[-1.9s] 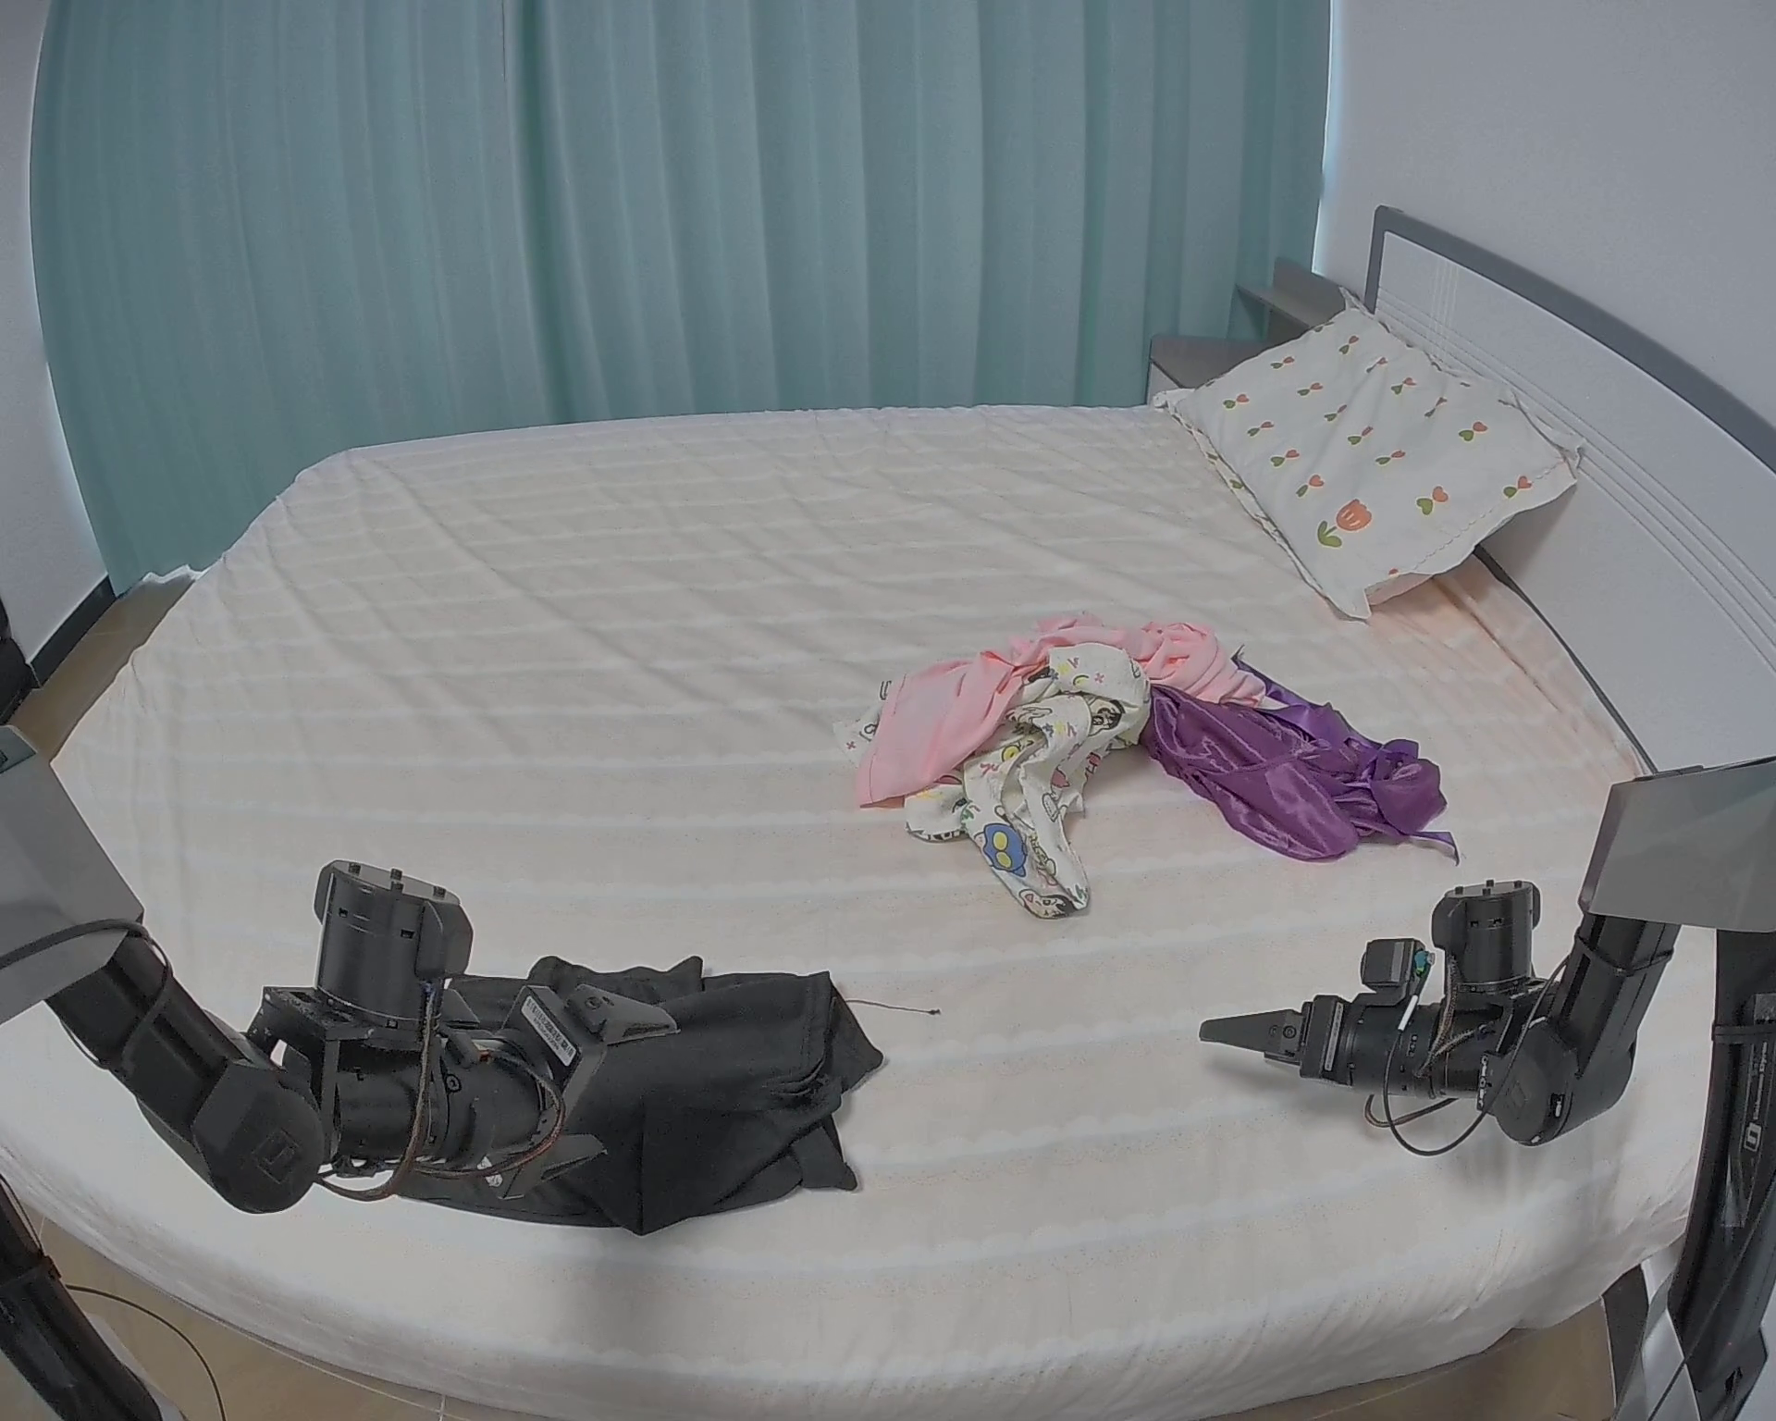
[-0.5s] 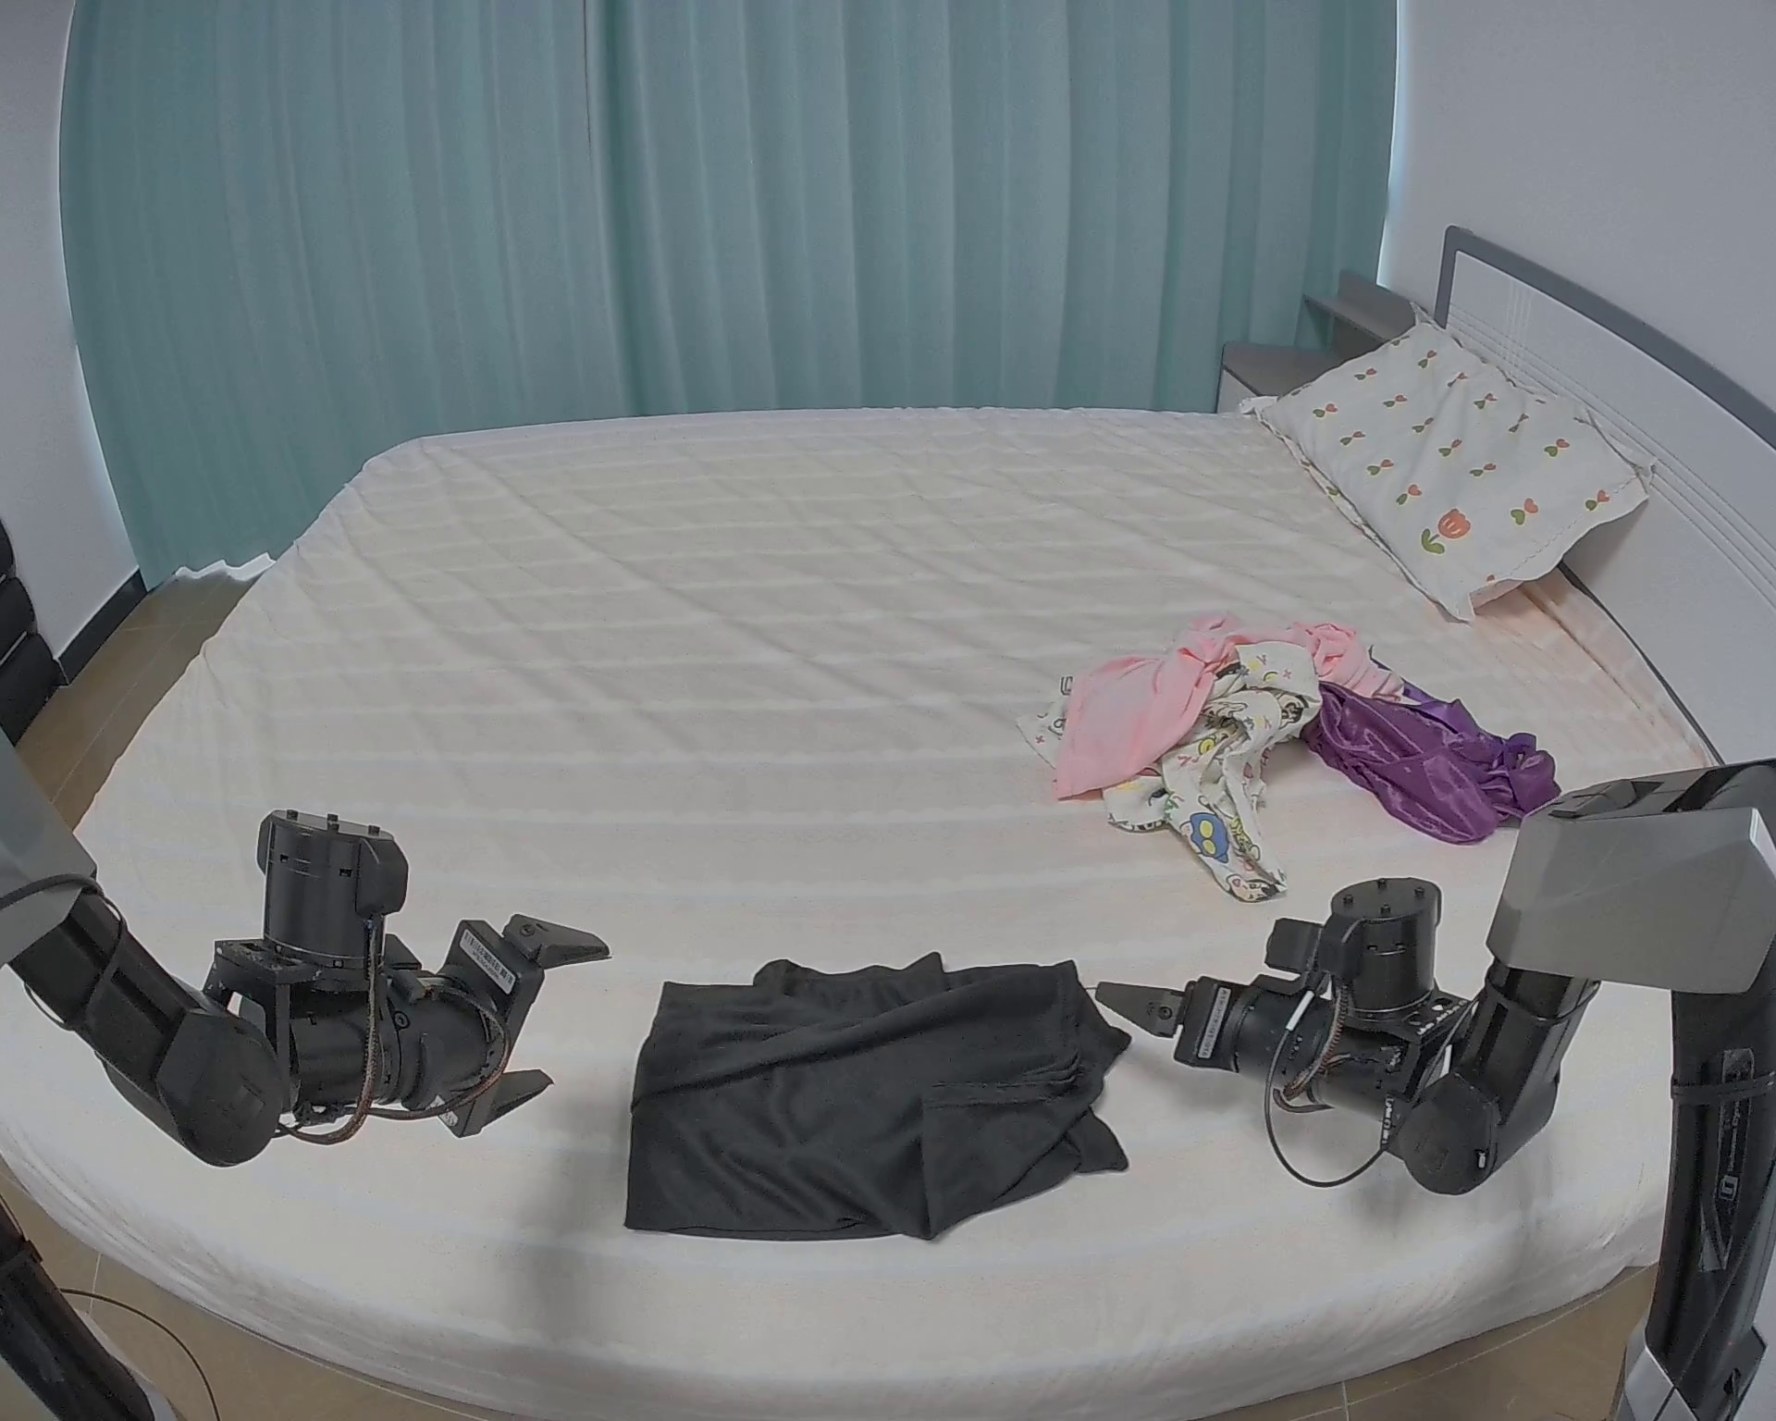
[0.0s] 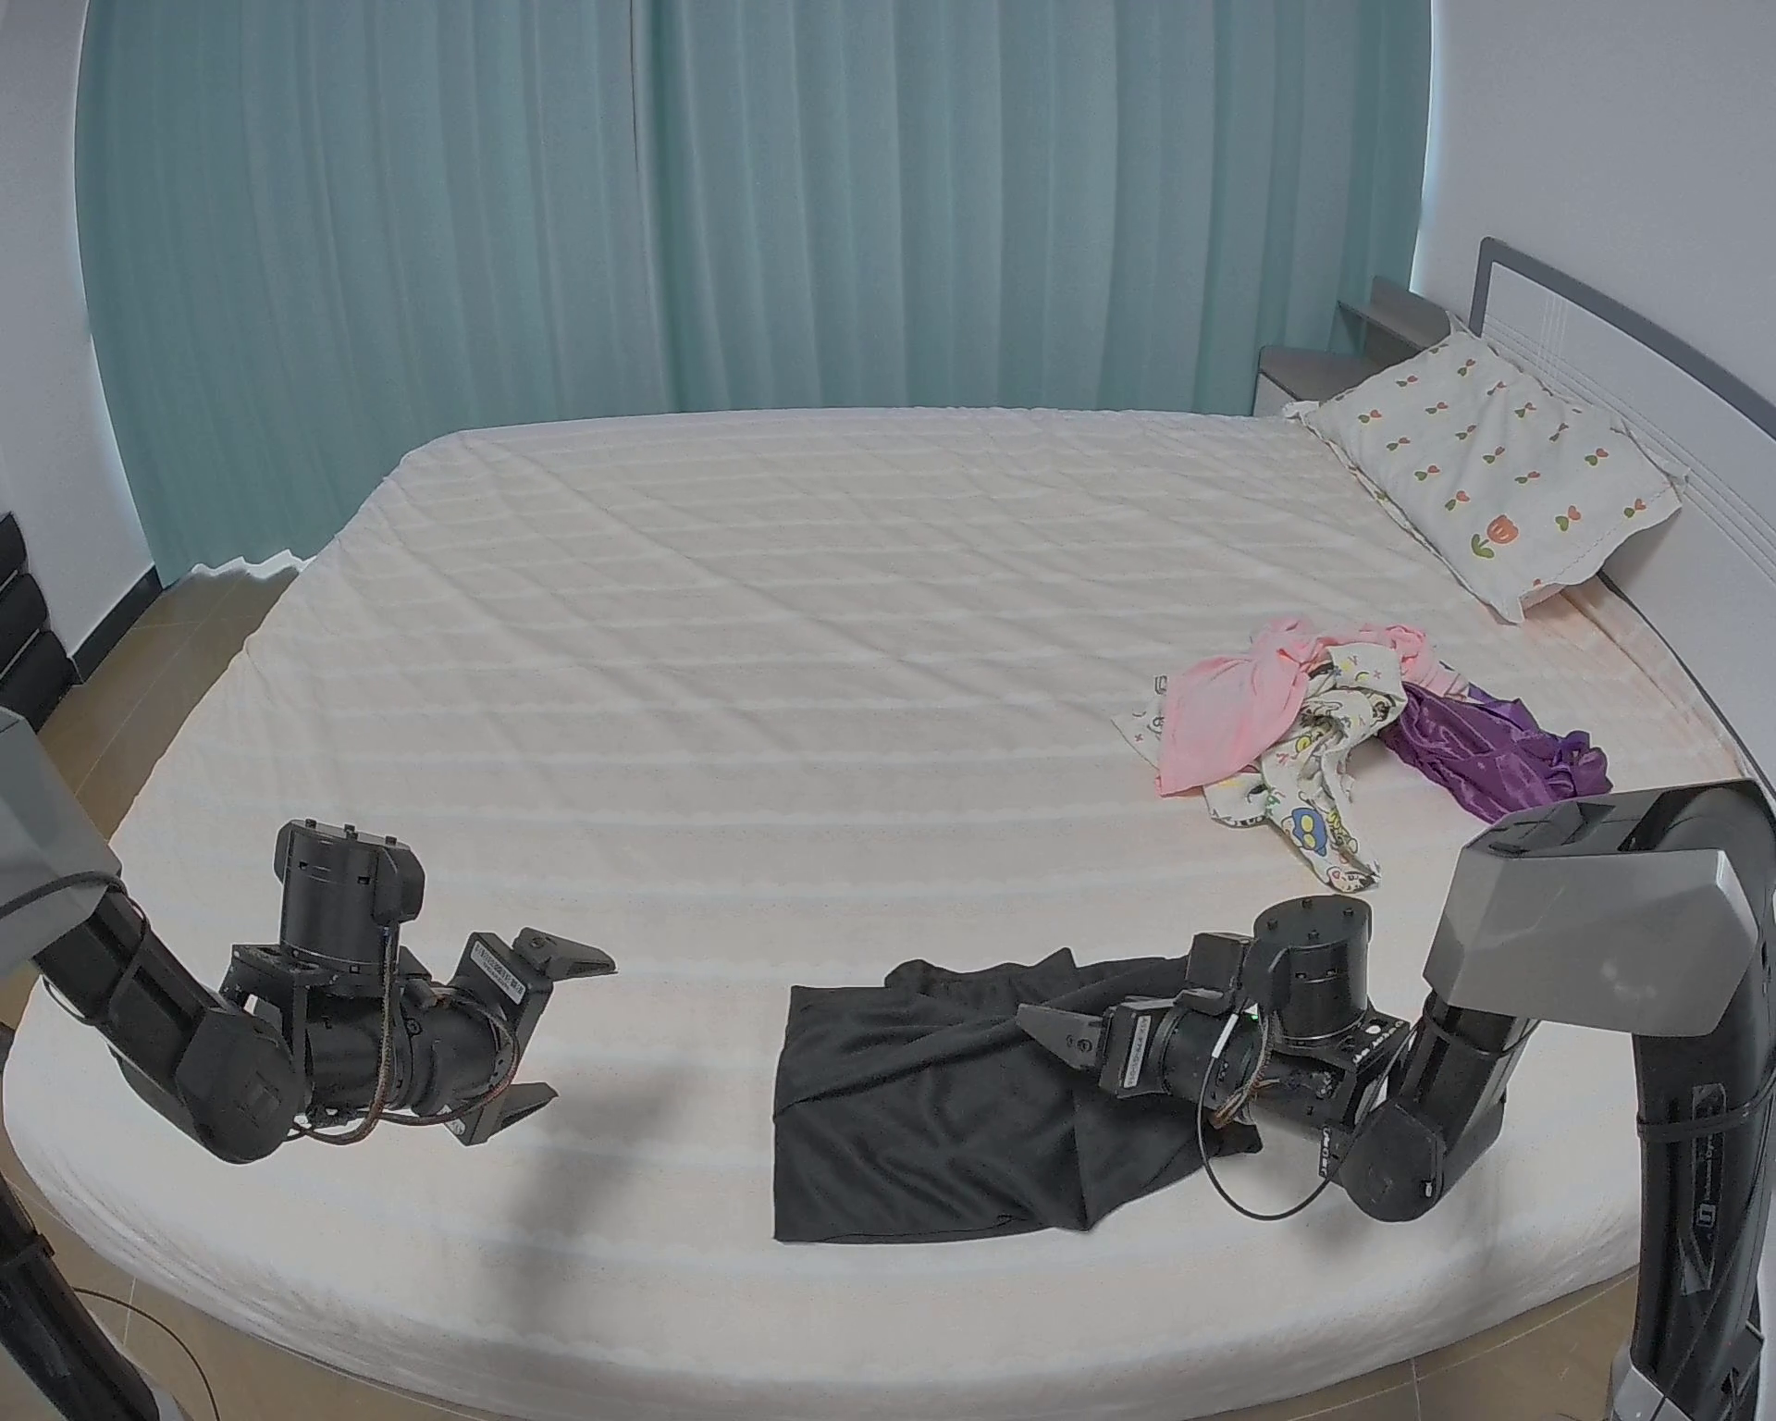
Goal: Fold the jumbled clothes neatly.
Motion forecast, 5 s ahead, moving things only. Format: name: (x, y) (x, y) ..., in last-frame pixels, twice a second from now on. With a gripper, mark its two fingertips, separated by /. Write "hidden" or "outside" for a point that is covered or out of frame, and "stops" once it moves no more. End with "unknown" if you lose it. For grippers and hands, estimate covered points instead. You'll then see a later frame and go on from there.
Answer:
black garment: (1007, 1099) (1021, 1110) (1033, 1119) (1037, 1121) (1038, 1121) (1038, 1121) (1038, 1121) (1043, 1117) stops
robot's left gripper: (552, 1088)/(609, 966) (556, 1097)/(615, 977) (556, 1101)/(615, 981) (557, 1106)/(616, 986) (557, 1105)/(617, 986) (559, 1110)/(619, 993) (561, 1115)/(622, 998) (562, 1118)/(623, 1002) (563, 1121)/(624, 1006) (563, 1122)/(624, 1007) (593, 1127)/(658, 1013)
robot's right gripper: (1029, 1005)/(1131, 1001) (1082, 1086)/(1143, 1063) (1190, 1109)/(1196, 1105) (1249, 1168)/(1263, 1156) (1216, 1099)/(1309, 1054) (1164, 948)/(1238, 984) (1175, 957)/(1240, 992) (1217, 942)/(1220, 945) (1231, 912)/(1234, 915) (1220, 906)/(1267, 959) (1217, 949)/(1285, 1003)

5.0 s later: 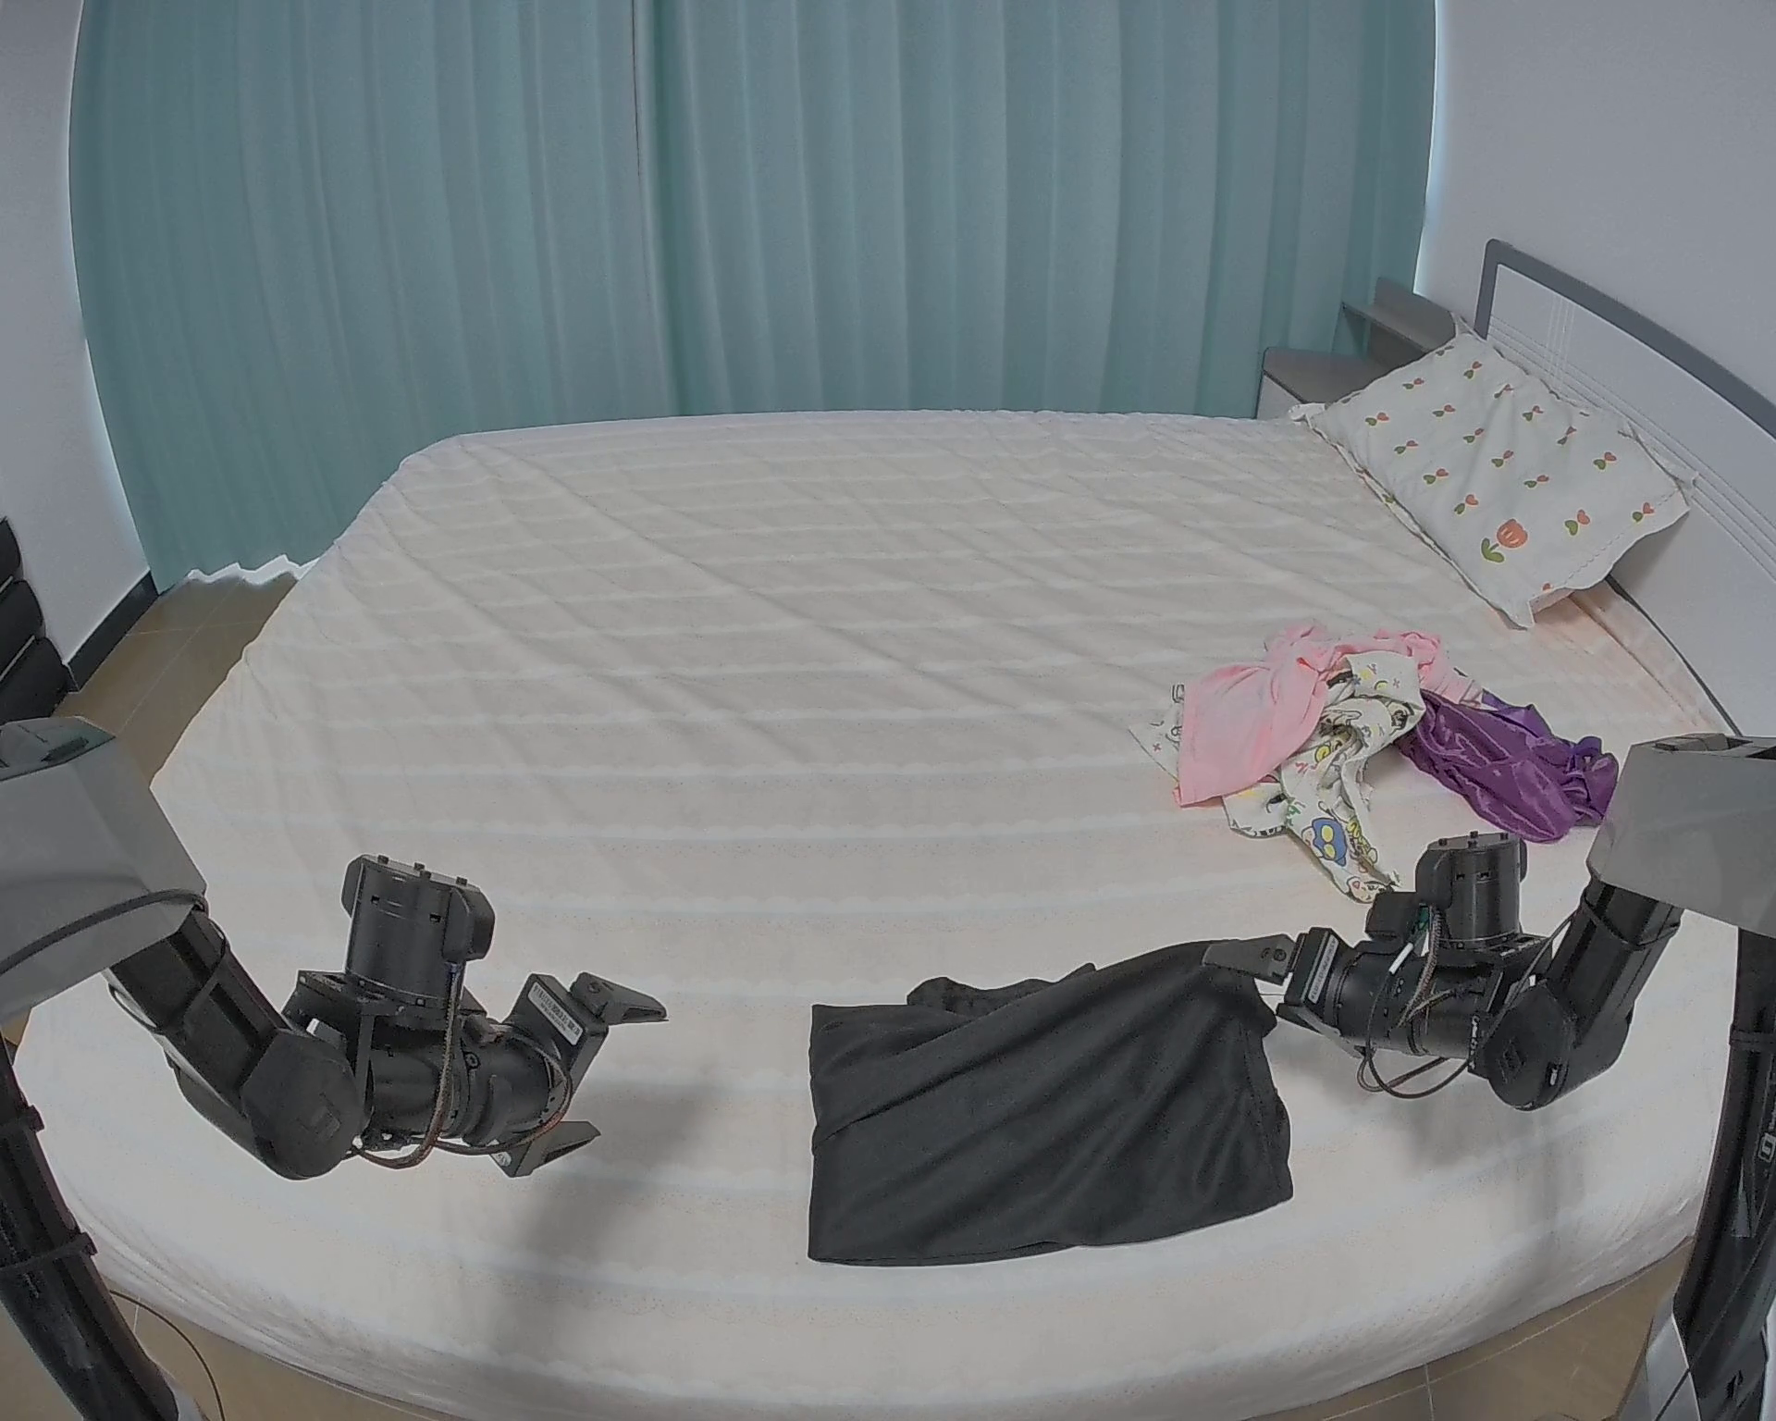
black garment: (1055, 1110) (1048, 1076) (1046, 1069) (1055, 1073) (1060, 1076) (1062, 1077) (998, 1080) (908, 1092) (877, 1099) stops
robot's left gripper: (593, 1127)/(658, 1013) (615, 1149)/(687, 1038) (617, 1155)/(689, 1046) (615, 1158)/(688, 1049) (615, 1158)/(687, 1050) (612, 1152)/(682, 1041) (618, 1141)/(686, 1029) (605, 1094)/(683, 991) (614, 1033)/(716, 974) (640, 1023)/(704, 987) (654, 989)/(660, 984)
robot's right gripper: (1217, 949)/(1285, 1003) (1214, 1084)/(1294, 1098) (1241, 1113)/(1261, 1115) (1273, 1138)/(1278, 1138) (1268, 1152)/(1304, 1153) (1275, 1049)/(1346, 1080) (1275, 1023)/(1344, 1058) (1264, 1028)/(1332, 1065) (1254, 1034)/(1323, 1071) (1246, 1041)/(1316, 1077) (1227, 1073)/(1299, 1103)

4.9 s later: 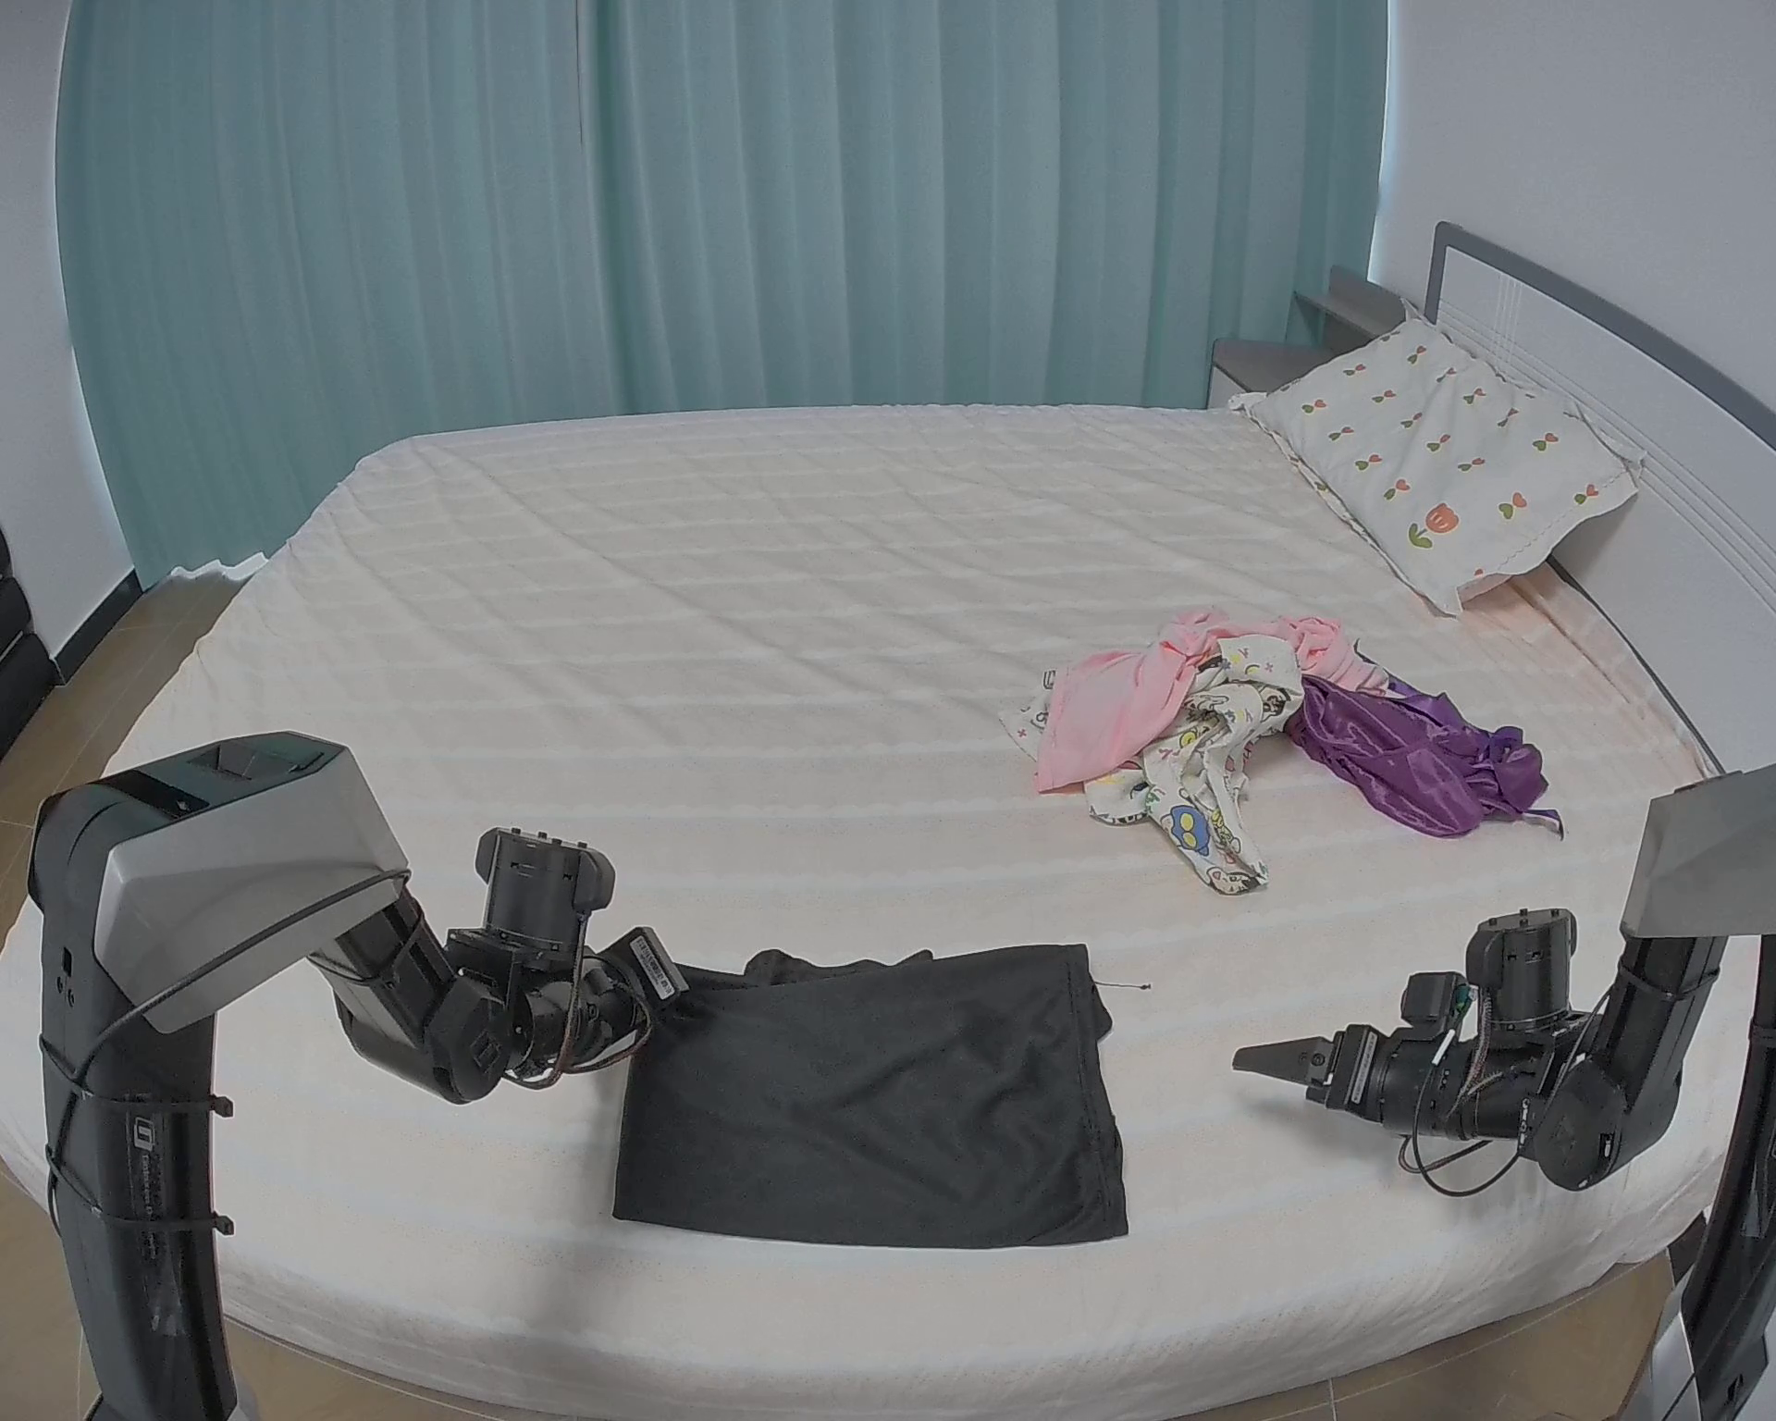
black garment: (874, 1096) (871, 1096) (870, 1095) (870, 1095) (874, 1103) (874, 1105) (874, 1118) (874, 1134) (874, 1150) stops
robot's left gripper: (655, 990)/(661, 986) (651, 989)/(657, 984) (651, 987)/(657, 982) (652, 983)/(658, 978) (649, 992)/(654, 988) (602, 1044)/(689, 970) stops
robot's right gripper: (1239, 1054)/(1310, 1088) (1137, 1147)/(1218, 1154) (1059, 1191)/(1146, 1183) (1097, 1198)/(1102, 1198) (1115, 1216)/(1120, 1216) (1078, 1181)/(1163, 1176) (1111, 1114)/(1189, 1130) (1076, 1036)/(1153, 1061) (1044, 981)/(1109, 1009) (1081, 1001)/(1085, 1003) (1104, 964)/(1108, 966)

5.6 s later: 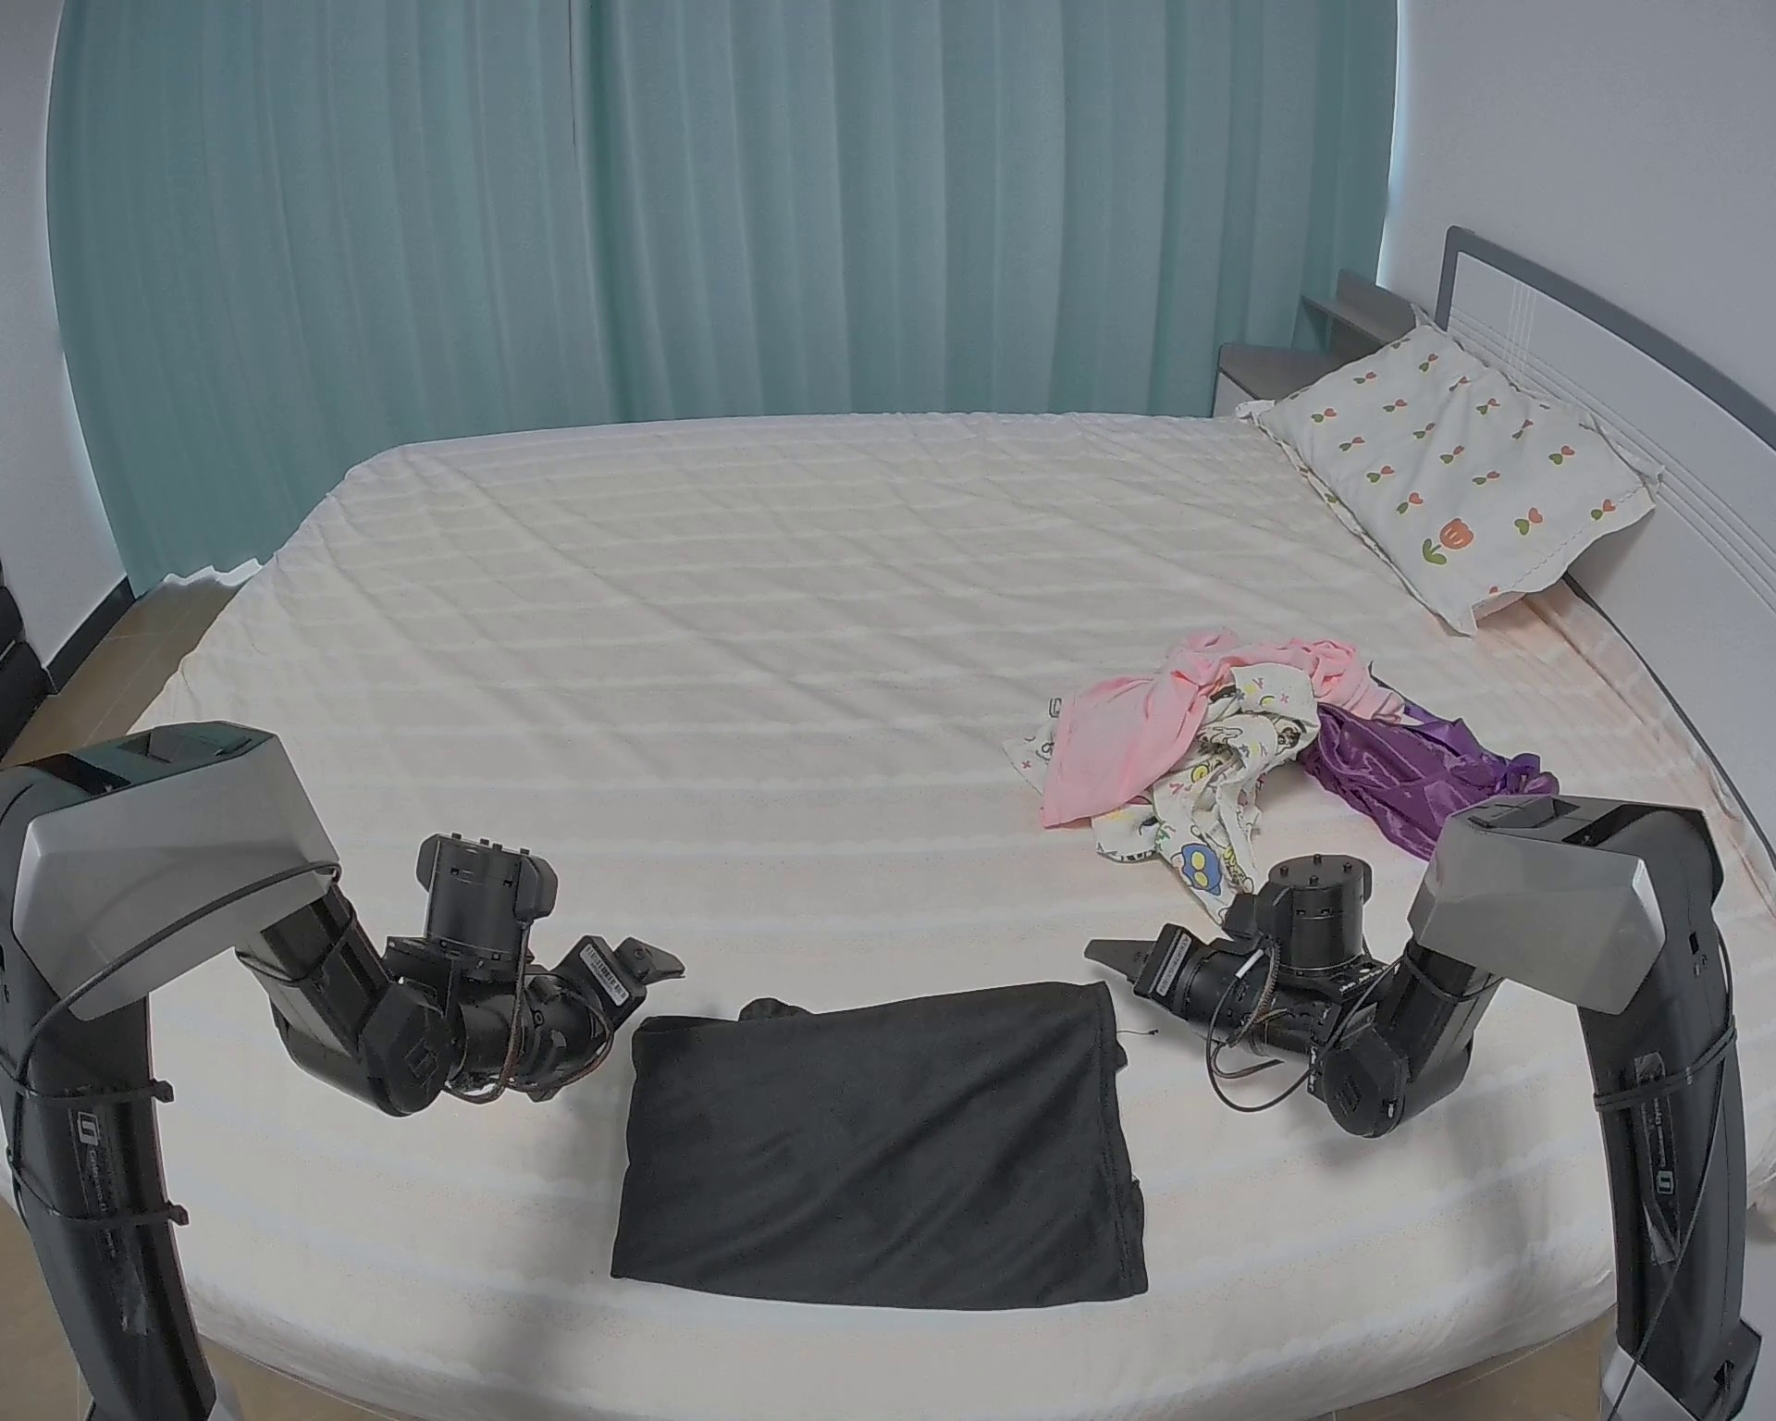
robot's left gripper: (596, 1053)/(677, 969) (600, 1093)/(692, 1024) (605, 1112)/(700, 1058) (606, 1106)/(699, 1050) (605, 1099)/(697, 1042) (605, 1095)/(697, 1037) (604, 1085)/(692, 1020) stops
robot's right gripper: (1095, 945)/(1132, 970) (1110, 915)/(1174, 972) (1059, 1041)/(1136, 1070) (1025, 1109)/(1112, 1118) (961, 1157)/(1053, 1146) (942, 1162)/(996, 1152) (985, 1145)/(993, 1145) (1008, 1123)/(1015, 1124) (1014, 1124)/(1021, 1125) (1032, 1136)/(1039, 1137) (1050, 1133)/(1057, 1134)

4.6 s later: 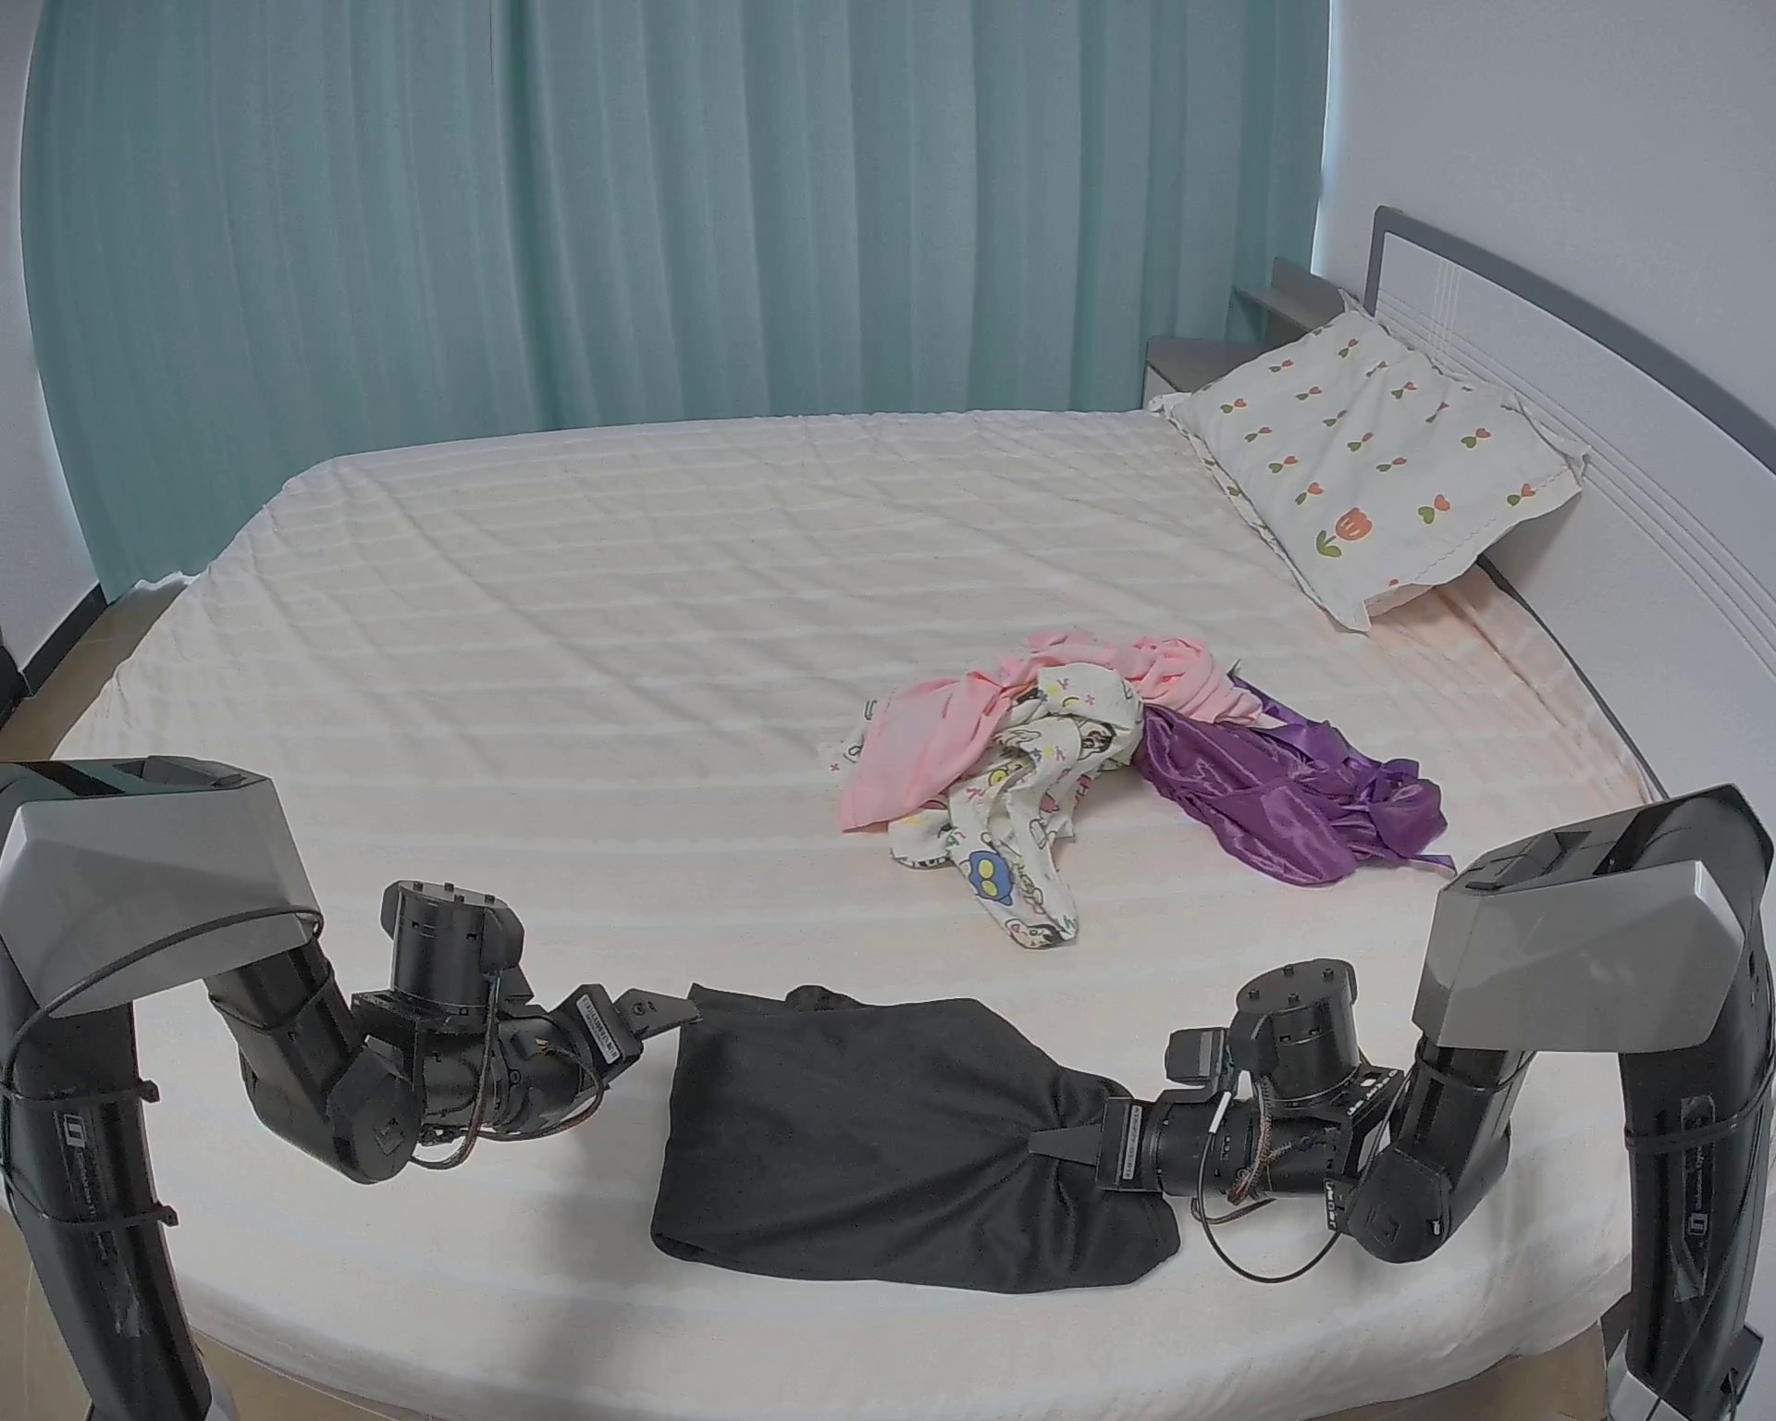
black garment: (899, 1141) (910, 1141) (910, 1163) (910, 1163) (910, 1163) (910, 1163) (910, 1163) (922, 1160) (930, 1154) (929, 1111) (927, 1043)
robot's right gripper: (1036, 1134)/(1044, 1135) (1050, 1135)/(1057, 1136) (1030, 1098)/(1115, 1115) (1070, 1067)/(1116, 1092) (1117, 1037)/(1121, 1039) (1108, 1035)/(1172, 1072) (1119, 1090)/(1137, 1099) (1155, 1056)/(1160, 1059) (1126, 1042)/(1206, 1079) (1131, 1098)/(1213, 1111) (1109, 1107)/(1189, 1108)

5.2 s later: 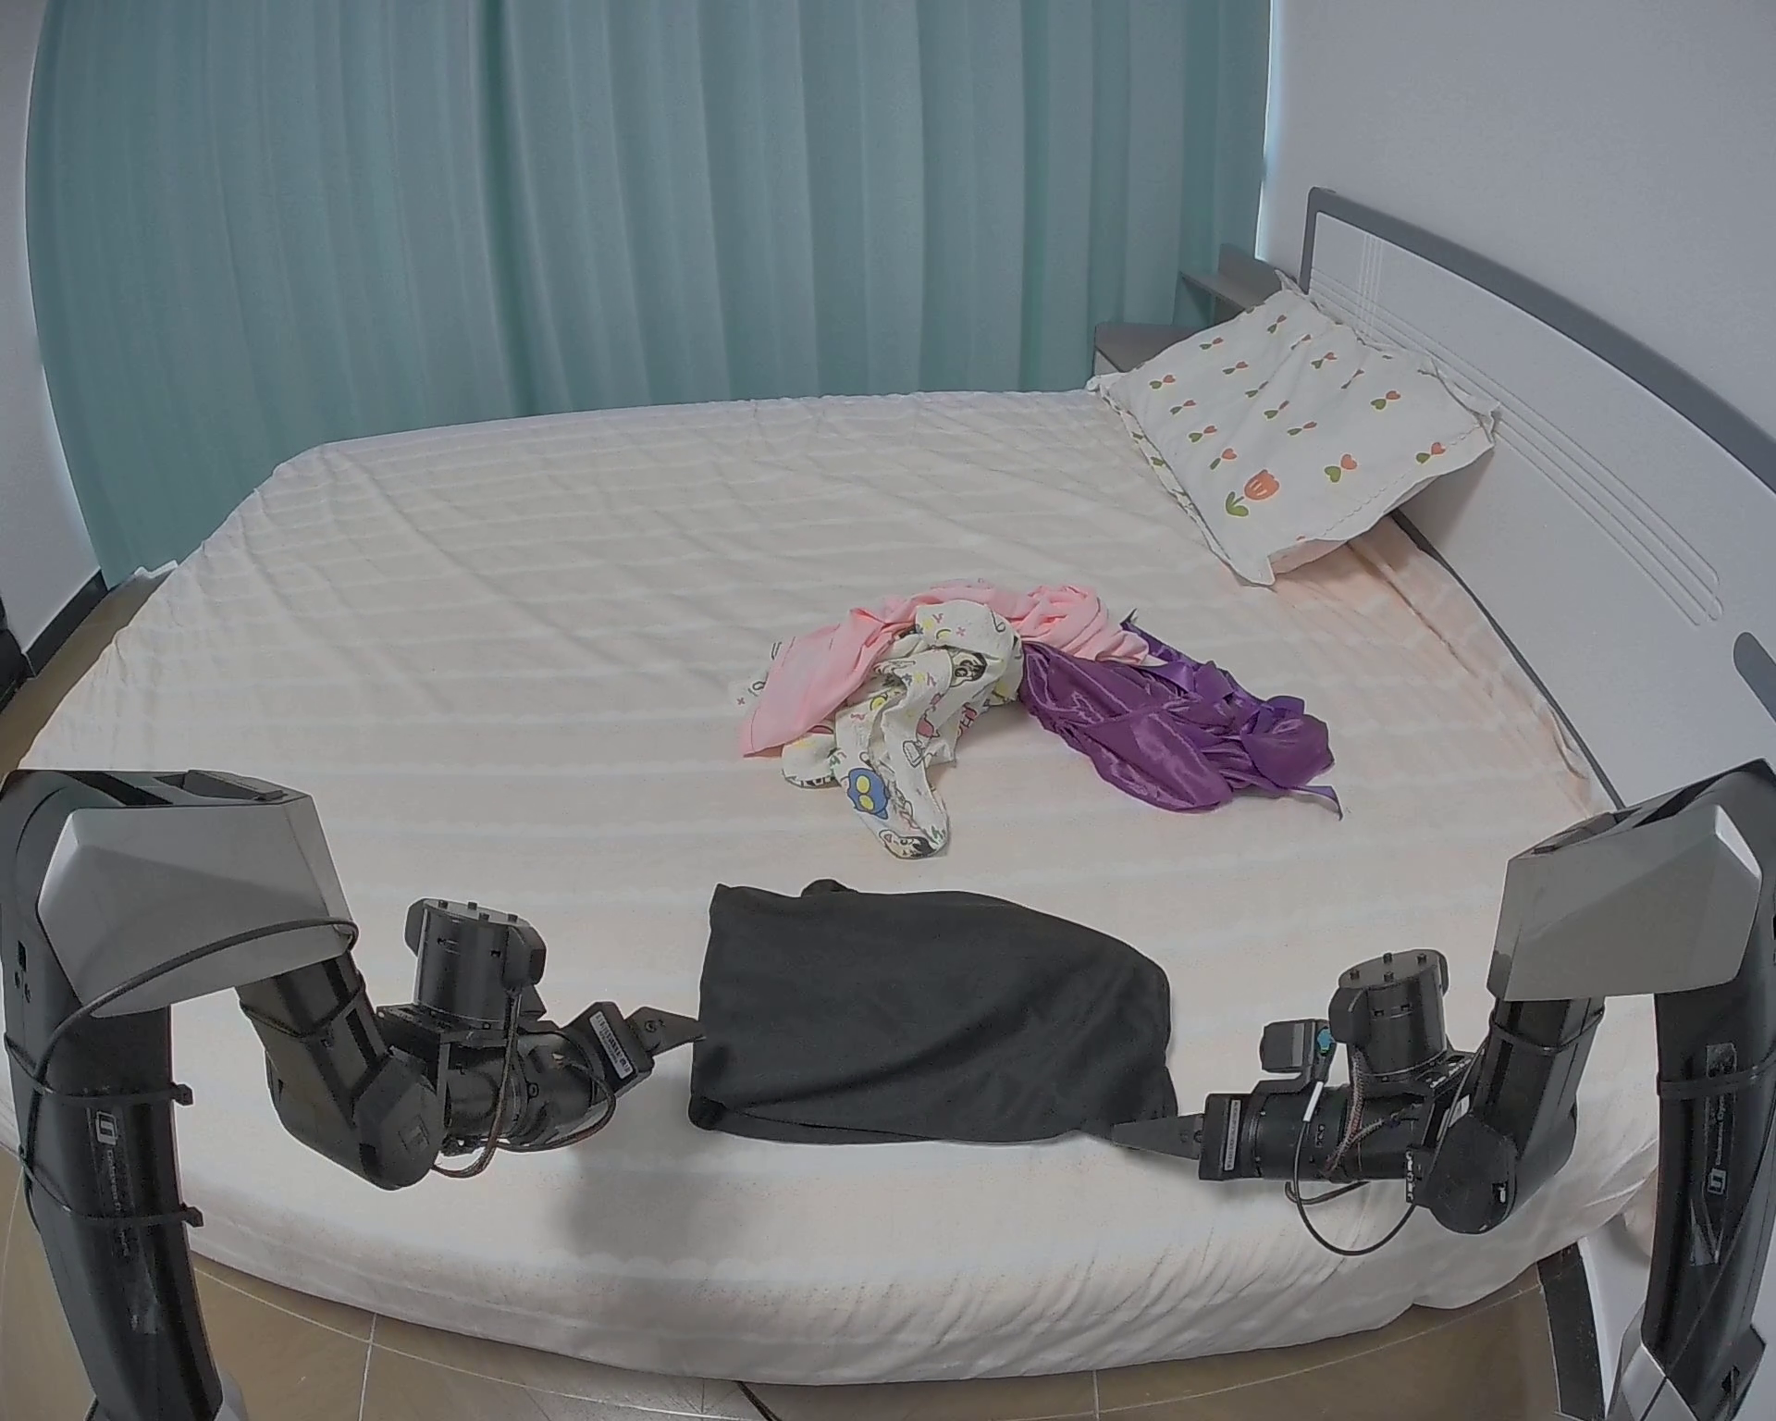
robot's left gripper: (607, 1095)/(696, 1030) (608, 1095)/(696, 1031) (608, 1095)/(696, 1031) (604, 1084)/(692, 1017) (495, 943)/(587, 856) (262, 937)/(350, 844) (66, 1082)/(129, 1021) outside/(64, 1101) outside/(30, 1123) outside outside/(84, 1156)
robot's right gripper: (1117, 1126)/(1165, 1126) (1160, 1141)/(1165, 1141) (1183, 1143)/(1195, 1142) (1188, 1063)/(1268, 1064) (1360, 841)/(1439, 868) (1572, 857)/(1634, 875) (1643, 1122)/(1702, 1074) (1600, 1253)/(1681, 1173) (1630, 1251)/(1719, 1157) (1655, 1216)/(1750, 1139) (1640, 1236)/(1736, 1145)

